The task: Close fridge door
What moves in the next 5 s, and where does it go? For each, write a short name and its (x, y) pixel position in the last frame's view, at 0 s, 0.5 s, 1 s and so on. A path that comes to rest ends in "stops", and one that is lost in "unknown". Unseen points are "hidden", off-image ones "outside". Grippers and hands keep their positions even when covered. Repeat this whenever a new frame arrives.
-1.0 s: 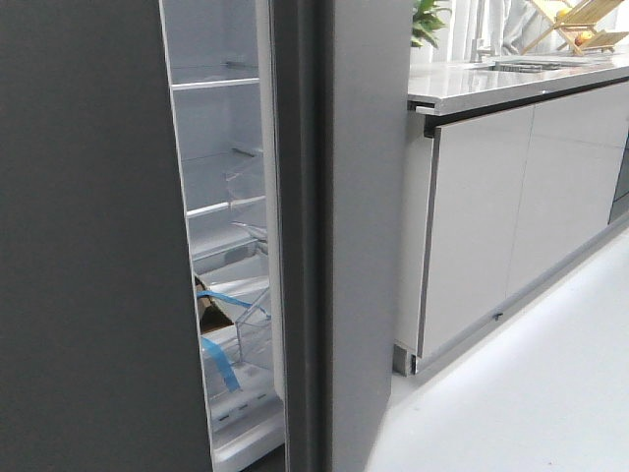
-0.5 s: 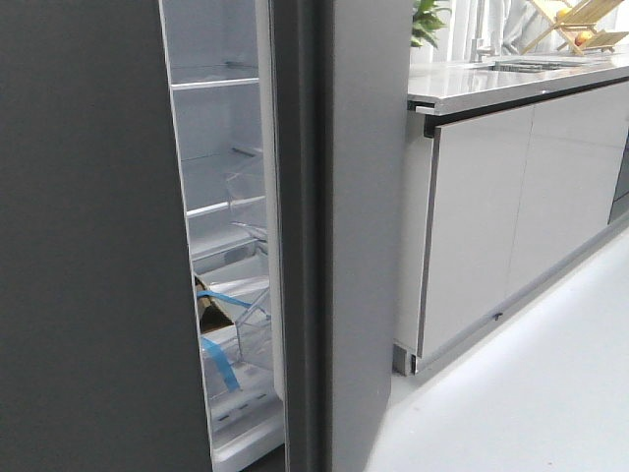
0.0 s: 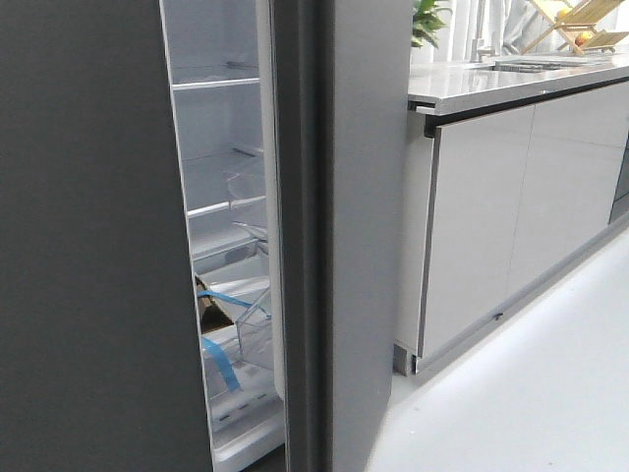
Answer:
gray fridge door: (332, 222) (331, 223) (326, 225) (328, 226) (327, 227) (323, 226) stops

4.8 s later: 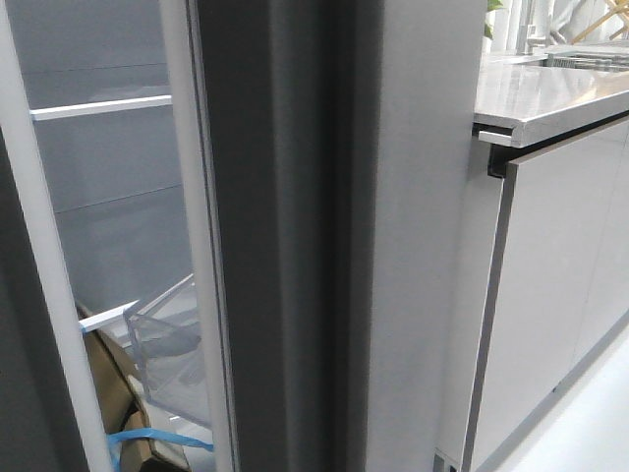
gray fridge door: (319, 225) (319, 225) (319, 225) (319, 225) (292, 224) (264, 223) (241, 224) stops

